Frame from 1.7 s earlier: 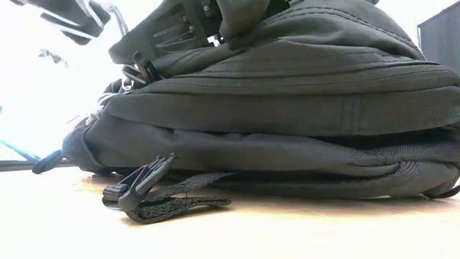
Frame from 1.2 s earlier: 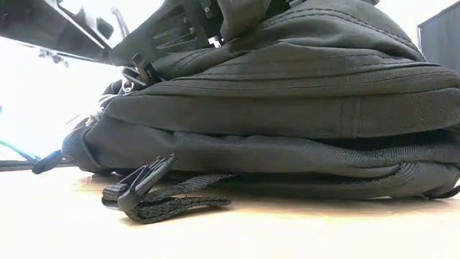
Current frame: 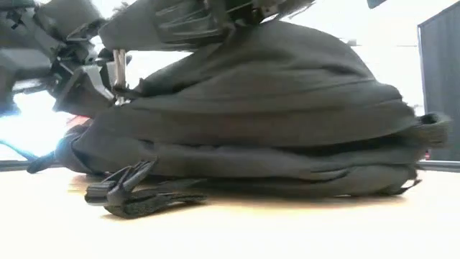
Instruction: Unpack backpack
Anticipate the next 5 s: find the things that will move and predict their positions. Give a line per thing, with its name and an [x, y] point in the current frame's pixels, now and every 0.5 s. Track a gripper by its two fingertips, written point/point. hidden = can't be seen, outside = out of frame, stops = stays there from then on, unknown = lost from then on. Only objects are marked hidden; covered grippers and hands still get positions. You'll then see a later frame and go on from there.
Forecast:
black backpack: [252, 117] [234, 128] [218, 136] [213, 135] [210, 134] [200, 135] [181, 137] [151, 140] [135, 140] stops
left gripper: [115, 109]/[122, 101] [116, 115]/[125, 107] [121, 116]/[132, 109] [145, 105]/[155, 99] [157, 96]/[167, 90] [159, 98]/[169, 92] [139, 113]/[151, 107] [97, 121]/[113, 114] [71, 114]/[88, 110] outside [234, 122]/[254, 109]
right gripper: [106, 45]/[101, 32] [119, 56]/[113, 43] [141, 76]/[134, 64] [195, 134]/[192, 122] [224, 168]/[218, 154] [200, 176]/[195, 168] [229, 168]/[225, 161] [291, 158]/[286, 149] [323, 147]/[319, 139] [307, 139]/[302, 132] [296, 136]/[291, 129]

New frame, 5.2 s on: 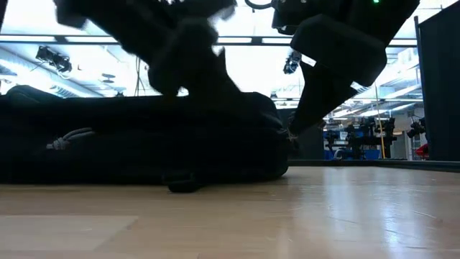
black backpack: [137, 137] [137, 140] [137, 131] [140, 109] [151, 96] [160, 93] [154, 96] [144, 102] [137, 105] [133, 117] [133, 111]
left gripper: [234, 122]/[254, 109] [261, 142]/[273, 135] [241, 131]/[254, 121] [170, 71]/[181, 55] outside outside outside outside [78, 4]/[88, 0] [71, 37]/[83, 30] [78, 19]/[91, 13]
right gripper: [294, 135]/[289, 129] [290, 133]/[285, 126] [295, 109]/[290, 104] [278, 100]/[273, 94] [284, 58]/[279, 54] [279, 65]/[268, 56] [275, 127]/[262, 117] [266, 162]/[260, 153] [270, 167]/[262, 158] stops

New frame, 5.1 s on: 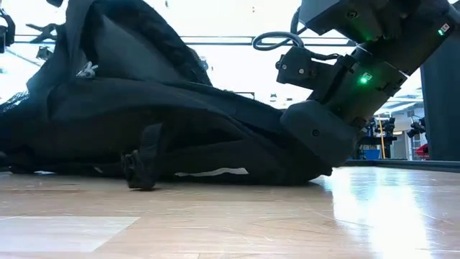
black backpack: [134, 109] [146, 106] [155, 103] [155, 103] [153, 109] [152, 115] [151, 119] [148, 121] [146, 119] [148, 113] [148, 109]
left gripper: [81, 9]/[96, 2] outside outside [250, 41]/[257, 34] [254, 81]/[263, 72] [259, 122]/[270, 111] [204, 110]/[225, 104] [165, 99]/[191, 97] [156, 82]/[178, 82] [167, 63]/[185, 61] [196, 54]/[211, 51]

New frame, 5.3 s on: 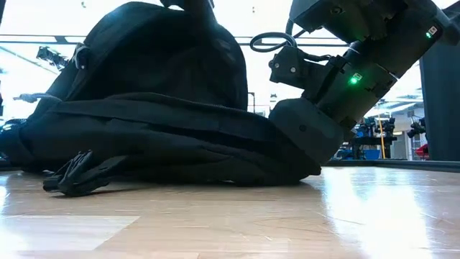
black backpack: [149, 106] [144, 104] [139, 101] [132, 103] [111, 115] [104, 114] [111, 115] [119, 117] stops
left gripper: [214, 49]/[227, 45] outside outside outside [79, 42]/[91, 38] [64, 50]/[76, 46] [72, 45]/[85, 42] [79, 41]/[93, 38] [81, 42]/[96, 39] [81, 42]/[96, 39] [76, 42]/[91, 39]
right gripper: [261, 168]/[254, 159] [263, 168]/[256, 159] [265, 168]/[258, 160] [273, 173]/[266, 166] [275, 178]/[268, 172] [297, 186]/[288, 183] [262, 142]/[252, 137] [227, 98]/[215, 91] [229, 137]/[213, 132] [233, 141]/[219, 137] [247, 153]/[234, 147]

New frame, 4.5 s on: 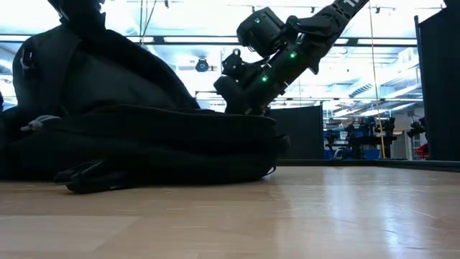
black backpack: [119, 117] [120, 115] [120, 114] [119, 107] [119, 96] [126, 115] [129, 114] [132, 115] [130, 115] [127, 115] [126, 114]
white and yellow packet: hidden hidden hidden [198, 88] hidden hidden hidden hidden hidden hidden [169, 142]
left gripper: [81, 42]/[96, 39] [76, 42]/[91, 39] [73, 39]/[87, 36] [82, 40]/[97, 38] [95, 43]/[109, 40] [95, 40]/[109, 37] [108, 35]/[122, 32] [114, 35]/[129, 32] [119, 36]/[134, 33] [126, 37]/[140, 34] [129, 35]/[144, 32]
right gripper: [233, 141]/[219, 137] [247, 153]/[234, 147] [242, 150]/[233, 146] [223, 105]/[215, 99] [206, 52]/[199, 44] [225, 59]/[211, 55] [170, 70]/[156, 55] [212, 141]/[195, 127] [217, 158]/[198, 144] [194, 158]/[177, 143] [182, 146]/[172, 133]

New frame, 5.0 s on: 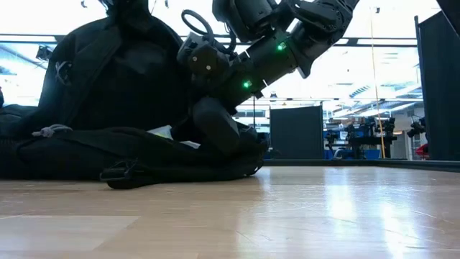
black backpack: [126, 114] [126, 113] [129, 111] [131, 111] [132, 113] [131, 114] [128, 114] [124, 114] [123, 114] [123, 109] [126, 99]
white and yellow packet: [169, 142] [170, 145] [167, 106] hidden hidden hidden hidden [160, 135] [164, 135] [159, 111] [147, 48]
right gripper: [182, 146]/[172, 133] [183, 147]/[173, 137] [181, 103]/[174, 92] [197, 115]/[183, 102] [218, 142]/[193, 126] [222, 157]/[194, 140] [203, 156]/[180, 140] [184, 156]/[166, 139] [178, 152]/[165, 139] [174, 124]/[165, 113] [169, 60]/[160, 48]

